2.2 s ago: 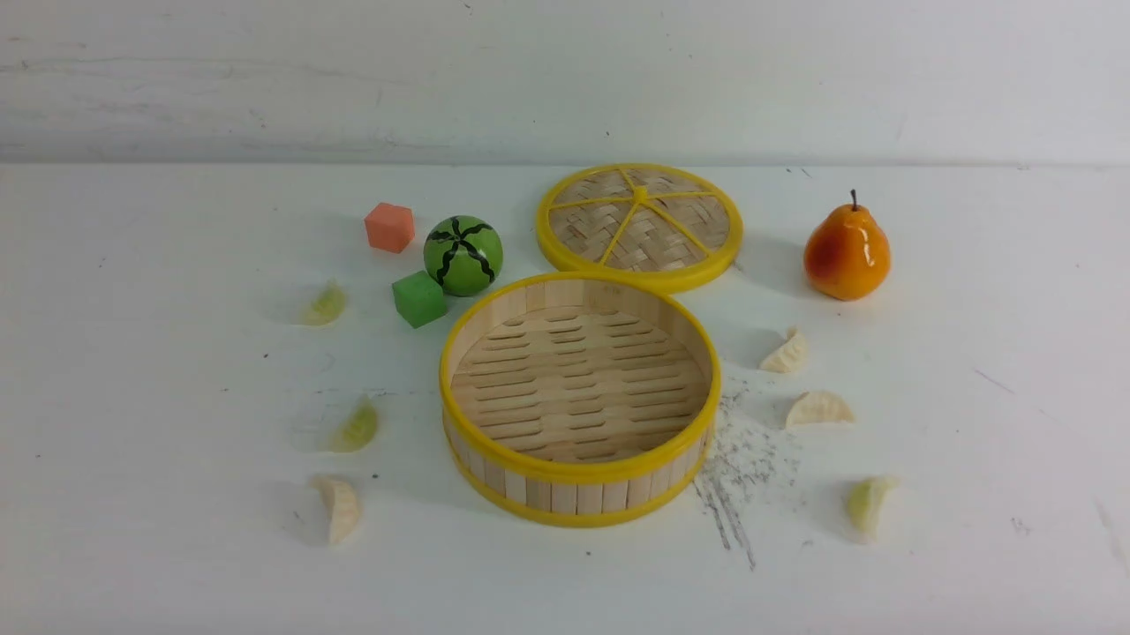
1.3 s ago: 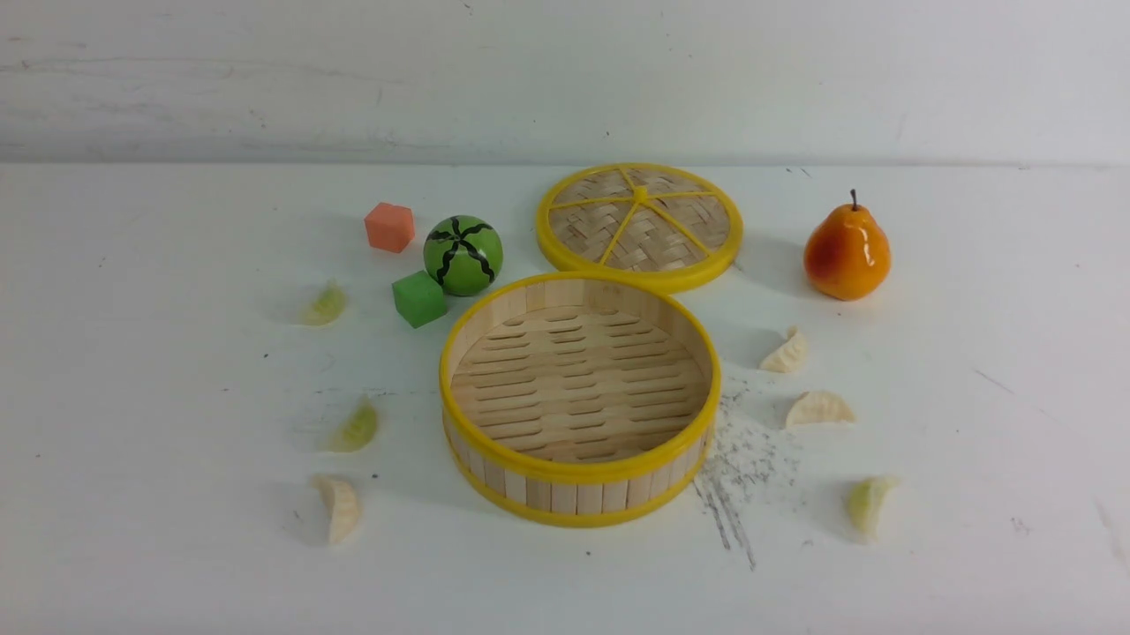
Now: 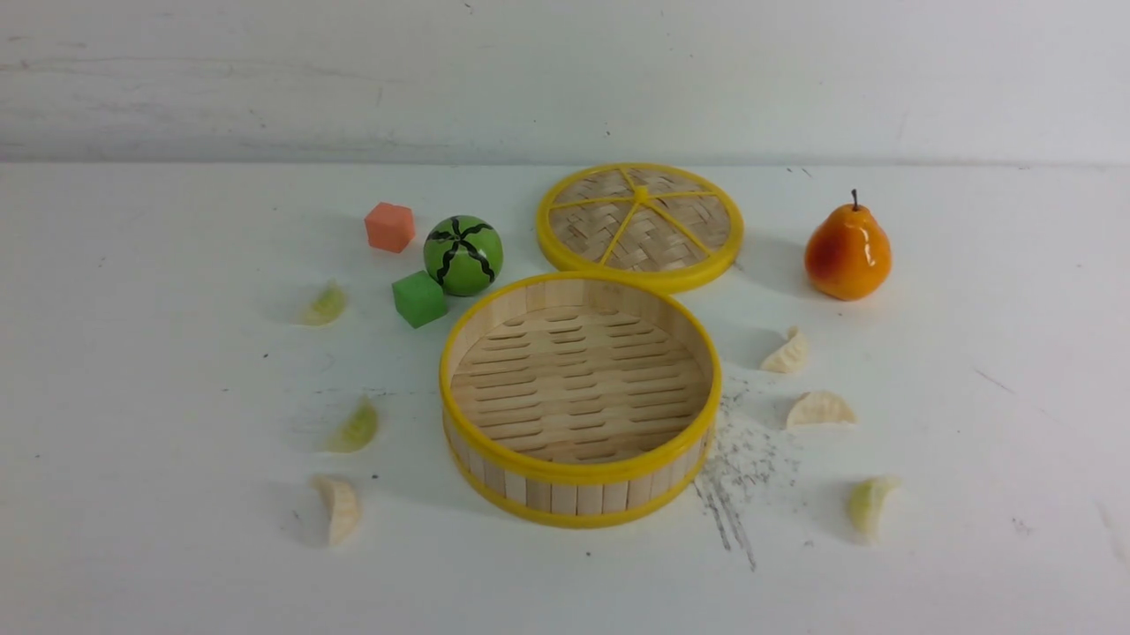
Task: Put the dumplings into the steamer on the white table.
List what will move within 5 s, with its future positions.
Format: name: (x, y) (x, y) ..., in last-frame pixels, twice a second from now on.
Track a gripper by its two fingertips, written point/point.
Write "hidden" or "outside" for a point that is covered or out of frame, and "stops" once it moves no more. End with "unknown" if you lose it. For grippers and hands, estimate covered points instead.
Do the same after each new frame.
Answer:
green dumpling: (325, 305) (325, 305) (325, 305) (325, 305) (323, 306) (319, 308) (405, 312) (524, 324) (537, 350) stops
robot's left gripper: outside outside (145, 345)/(145, 345) (314, 287)/(314, 287) (272, 259)/(314, 264) (304, 309)/(335, 314) (376, 260)/(398, 258) (529, 336)/(552, 334) (512, 337)/(564, 334) (362, 332)/(408, 340) (349, 425)/(388, 429)
robot's right gripper: outside outside outside (1074, 524)/(1077, 523) (1046, 529)/(1049, 527) (1031, 561)/(1036, 558) (1027, 542)/(1032, 538) (1021, 532)/(1027, 528) (1020, 535)/(1028, 529) (1021, 545)/(1030, 538) (1018, 544)/(1031, 535)

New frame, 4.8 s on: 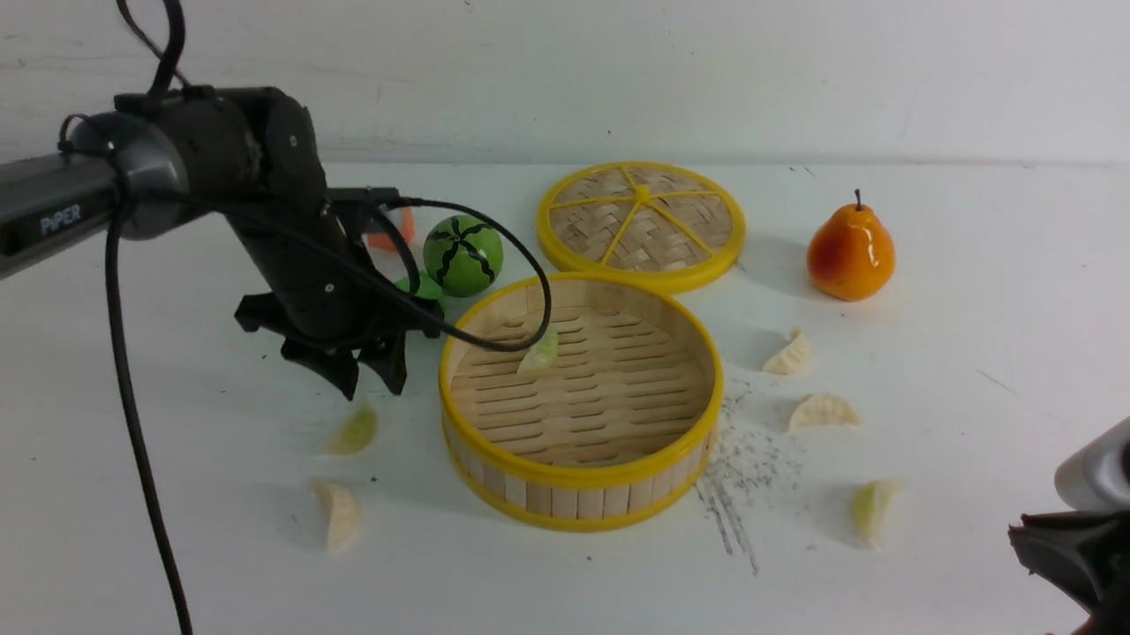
green dumpling: (355, 427) (353, 429) (487, 305) (602, 333) stops
white dumpling: (337, 510) (337, 510) (337, 510) (337, 510) (337, 510) (337, 510) (337, 510) (341, 510) (336, 509) (395, 396) (561, 339)
robot's left gripper: (359, 398)/(402, 401) (355, 423)/(381, 426) (476, 248)/(502, 244) (602, 319)/(626, 315) (588, 323)/(627, 311) (428, 74)/(484, 78) (276, 401)/(336, 411) (316, 457)/(369, 452) (328, 499)/(366, 495) (392, 358)/(421, 351) (620, 312)/(645, 309)
robot's right gripper: (1019, 544)/(1031, 536) (1018, 545)/(1032, 535) (1015, 533)/(1031, 522) (1013, 534)/(1031, 521) (1013, 534)/(1031, 521) (1006, 537)/(1026, 524) (993, 572)/(1014, 560) (987, 578)/(1010, 565) (979, 557)/(1002, 546) (977, 546)/(1002, 534) (976, 534)/(1003, 522)

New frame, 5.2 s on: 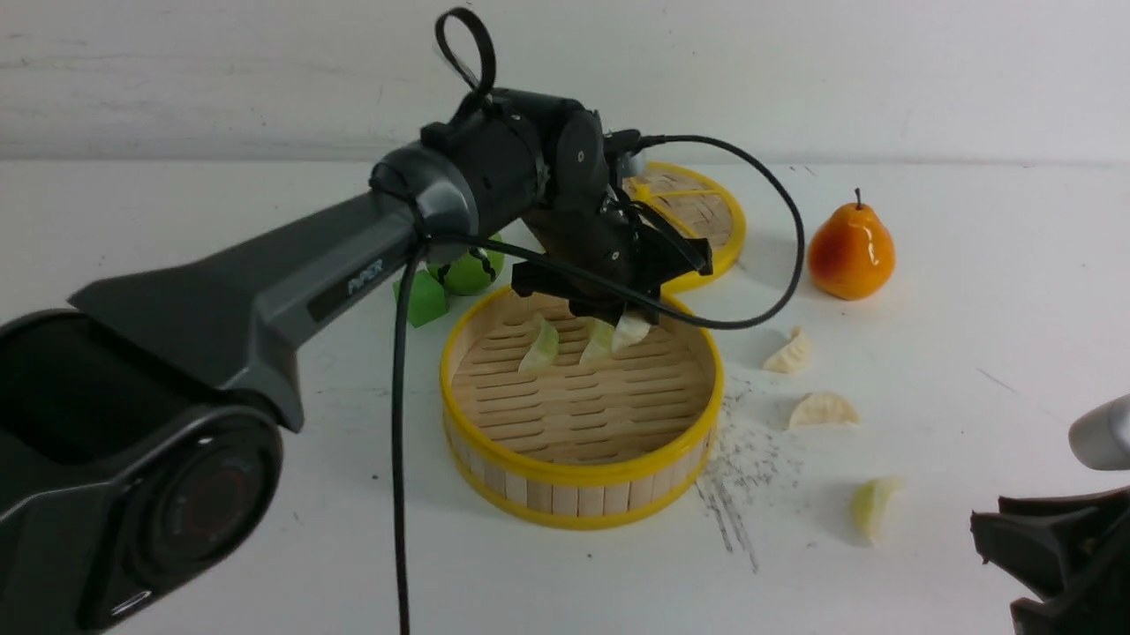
white dumpling: (630, 325) (639, 349) (640, 347) (640, 346) (641, 344) hidden hidden hidden hidden (641, 344) (641, 344)
green dumpling: (870, 508) (870, 508) (869, 509) (868, 509) (867, 510) (744, 469) (621, 428) (535, 406) (527, 414) stops
robot's left gripper: (634, 331)/(658, 328) (631, 344)/(665, 337) (592, 147)/(634, 145) outside outside outside outside outside outside outside outside
robot's right gripper: (976, 535)/(1003, 522) (976, 529)/(1004, 516) (968, 542)/(1002, 530) (833, 498)/(925, 489) (835, 517)/(879, 515) (815, 456)/(842, 458) (556, 367)/(581, 363) (516, 427)/(539, 423) (513, 380)/(575, 376) (832, 260)/(892, 276) (746, 316)/(783, 328)

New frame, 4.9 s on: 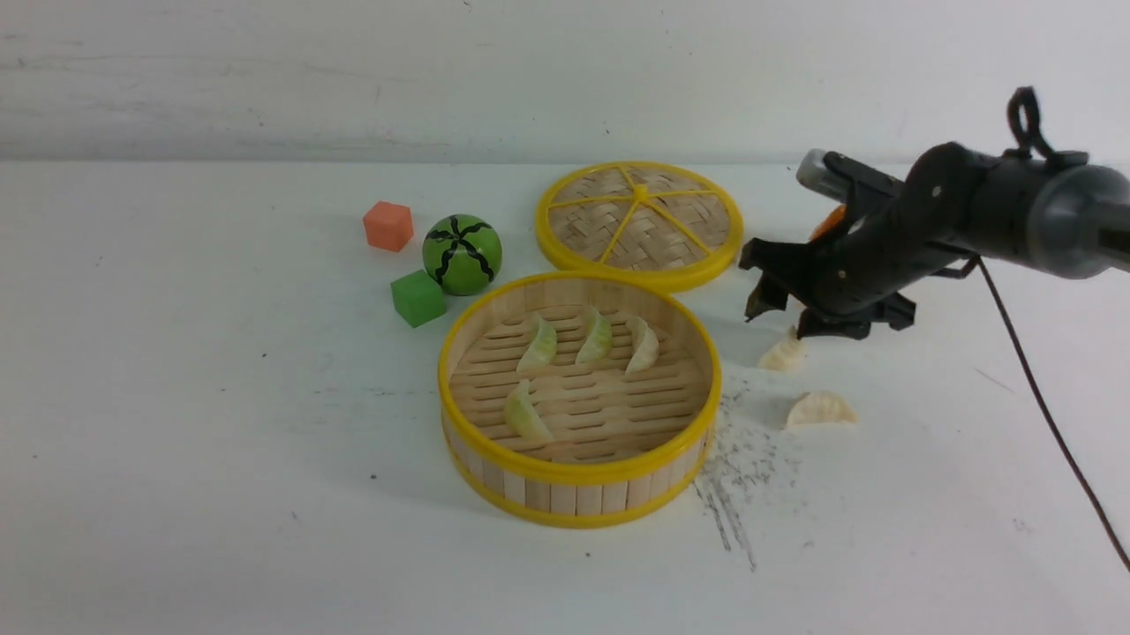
white dumpling: (786, 353) (782, 353) (780, 355) (732, 324) (623, 356) (591, 418) (581, 418) stops
white dumpling: (821, 411) (821, 411) (821, 411) (821, 411) (821, 411) (821, 411) (821, 411) (821, 411) (816, 414) (781, 383) (698, 358)
robot's right gripper: (751, 311)/(797, 329) (762, 337)/(804, 337) (759, 356)/(799, 359) (778, 264)/(800, 262) (590, 398)/(612, 391) (565, 426)/(612, 417) (768, 295)/(819, 249) (794, 395)/(834, 365) (809, 418)/(822, 410) (818, 379)/(834, 372) (655, 363)/(672, 359)

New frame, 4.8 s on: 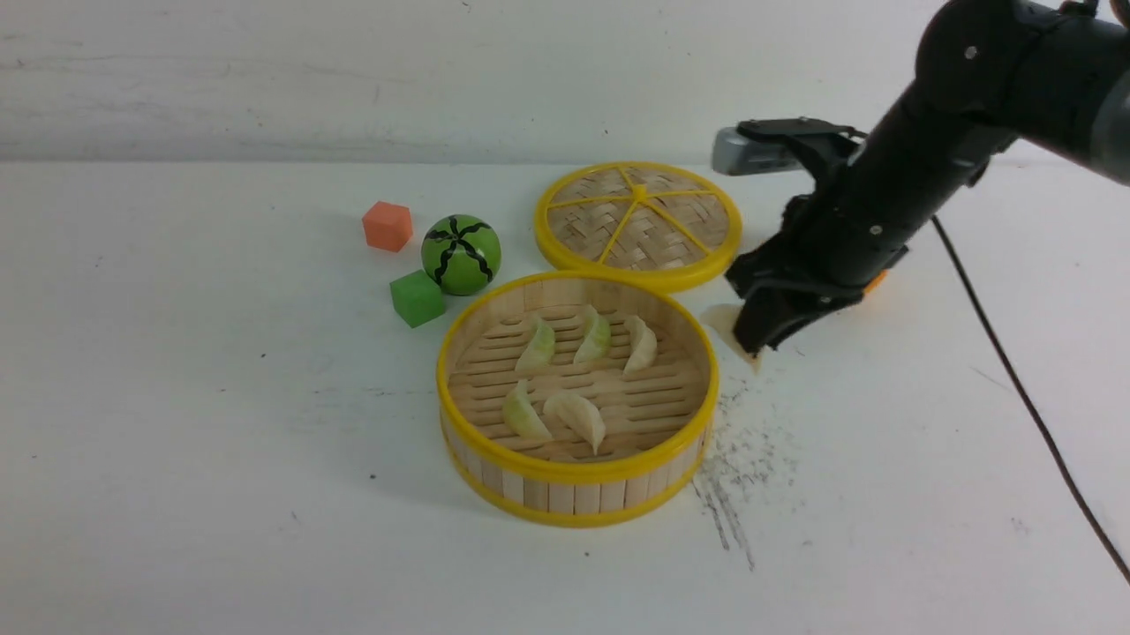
white dumpling: (736, 333) (641, 395) (636, 400) stops
robot's right gripper: (745, 340)/(762, 336) (636, 397)/(655, 391) (675, 364)/(702, 356) (1035, 127)/(1035, 127) (1002, 425)/(1003, 424) (946, 618)/(947, 616) (991, 629)/(992, 626) (1128, 613)/outside outside outside outside

